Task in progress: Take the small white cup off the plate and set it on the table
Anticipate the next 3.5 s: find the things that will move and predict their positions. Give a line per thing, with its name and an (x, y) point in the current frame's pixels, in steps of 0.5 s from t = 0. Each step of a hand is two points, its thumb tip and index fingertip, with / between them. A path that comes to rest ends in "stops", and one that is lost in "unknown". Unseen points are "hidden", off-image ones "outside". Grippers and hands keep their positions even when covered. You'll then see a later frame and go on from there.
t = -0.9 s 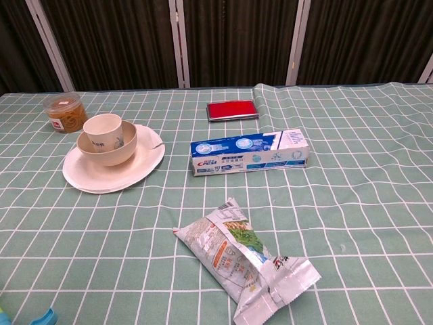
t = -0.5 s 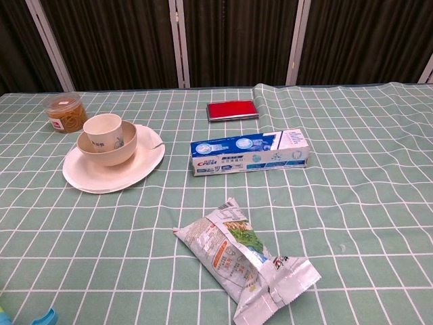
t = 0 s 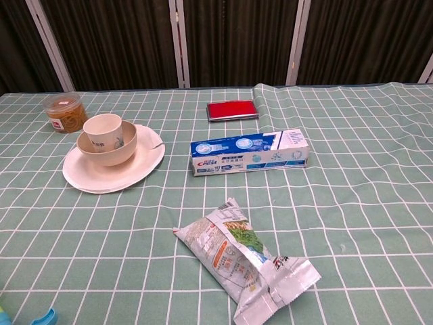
small white cup with blue flower print: (105, 134) (105, 134) (105, 134) (106, 128) (94, 111) (48, 134) (36, 194) (43, 205)
robot hand: outside (62, 127)/(67, 110) (77, 134)/(82, 118) (93, 137)/(94, 128) (83, 127)/(82, 121) (27, 155)/(27, 150) (8, 214)/(13, 206) (21, 217)/(41, 202)

